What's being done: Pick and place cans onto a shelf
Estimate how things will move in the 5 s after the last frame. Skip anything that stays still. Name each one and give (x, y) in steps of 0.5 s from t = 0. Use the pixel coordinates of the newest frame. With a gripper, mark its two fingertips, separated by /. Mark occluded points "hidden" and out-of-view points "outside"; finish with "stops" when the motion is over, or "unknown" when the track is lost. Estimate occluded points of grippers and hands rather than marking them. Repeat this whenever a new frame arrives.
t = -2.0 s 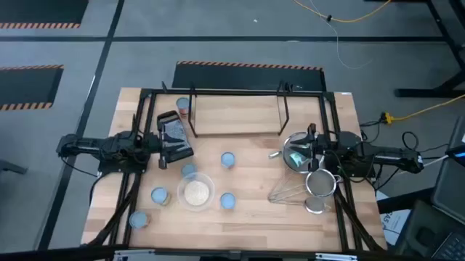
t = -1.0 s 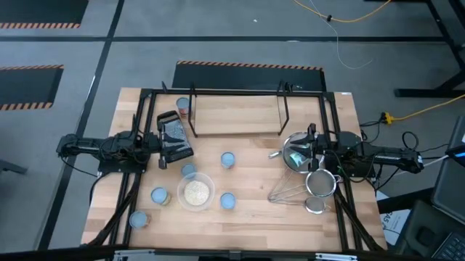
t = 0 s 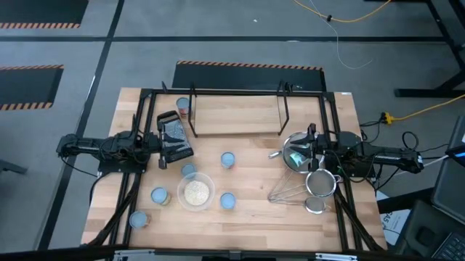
robot's left gripper: (185, 142)/(185, 145) (178, 130)/(178, 133) (172, 113)/(174, 116) (171, 103)/(173, 106) (177, 106)/(178, 108) (178, 106)/(180, 110) (182, 105)/(184, 110) (182, 107)/(184, 112) (183, 108)/(185, 112) (184, 106)/(185, 109) (184, 107)/(185, 108)

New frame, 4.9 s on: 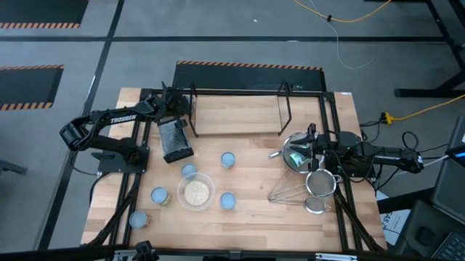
can with pink and white label: hidden hidden hidden (183, 87) (196, 92) (221, 103) (225, 114) hidden hidden hidden hidden
robot's left gripper: (184, 106)/(185, 108) (184, 107)/(184, 108) (181, 99)/(181, 99) (176, 92)/(176, 92) (192, 102)/(192, 102) (219, 111)/(219, 111) (216, 120)/(216, 121) (206, 122)/(206, 122) (206, 126)/(206, 126) stops

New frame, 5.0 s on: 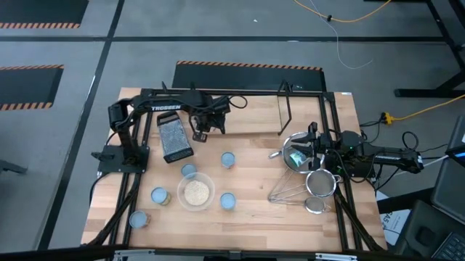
robot's left gripper: (207, 125)/(207, 128) (204, 121)/(203, 125) (187, 135)/(187, 138) (185, 144)/(185, 147) stops
robot's right gripper: (291, 145)/(291, 141) (294, 142)/(294, 138) (299, 139)/(298, 134) (299, 132)/(299, 123) (260, 122)/(262, 112) (232, 122)/(232, 113) (216, 121)/(215, 113) (213, 125)/(212, 117) (214, 126)/(212, 118) (214, 129)/(212, 122) (214, 129)/(212, 123)

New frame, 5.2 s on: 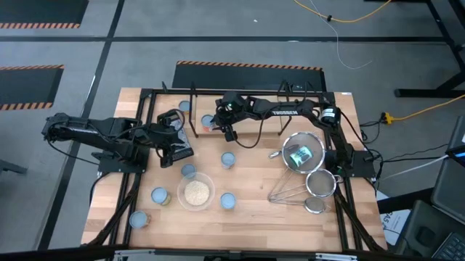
robot's right gripper: (213, 129)/(211, 123) (213, 129)/(211, 122) (213, 127)/(212, 125) (212, 126)/(211, 125) (209, 123)/(209, 122) (209, 125)/(209, 124) (210, 123)/(210, 122) (209, 123)/(209, 122) (207, 123)/(208, 121) (207, 124)/(208, 119) (220, 122)/(220, 117)

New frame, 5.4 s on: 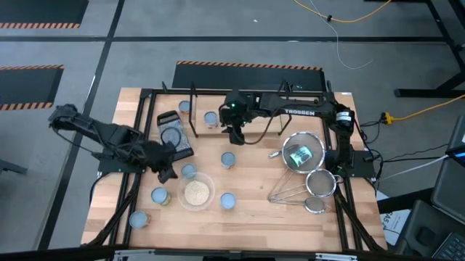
robot's left gripper: (176, 177)/(177, 178) (173, 205)/(175, 206) (165, 203)/(168, 205) (163, 198)/(166, 200) (166, 194)/(169, 196) (166, 194)/(168, 196) (164, 195)/(167, 197) (165, 195)/(165, 195) (168, 200)/(168, 200) (183, 196)/(183, 197) (200, 166)/(200, 166)
robot's right gripper: (222, 133)/(222, 127) (227, 137)/(226, 131) (228, 137)/(226, 132) (228, 137)/(227, 132) (228, 137)/(227, 132) (228, 137)/(227, 132) (228, 137)/(227, 132) (234, 133)/(233, 127) (246, 133)/(244, 127) (255, 137)/(254, 131) (256, 138)/(255, 132)

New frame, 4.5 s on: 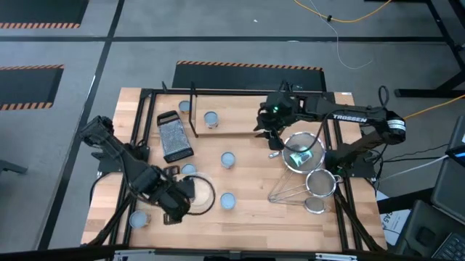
robot's left gripper: (183, 196)/(183, 197) (200, 166)/(200, 166) (204, 162)/(204, 162) (205, 158)/(205, 158) (206, 156)/(206, 157) (206, 155)/(205, 158) (200, 150)/(199, 154) (190, 162)/(190, 165) (193, 158)/(193, 162) stops
robot's right gripper: (255, 137)/(254, 131) (256, 138)/(255, 132) (256, 138)/(255, 132) (256, 138)/(255, 132) (256, 138)/(255, 132) (256, 138)/(255, 132) (253, 137)/(252, 131) (237, 132)/(235, 121) (216, 141)/(213, 131) (211, 153)/(207, 145) (213, 158)/(208, 150)

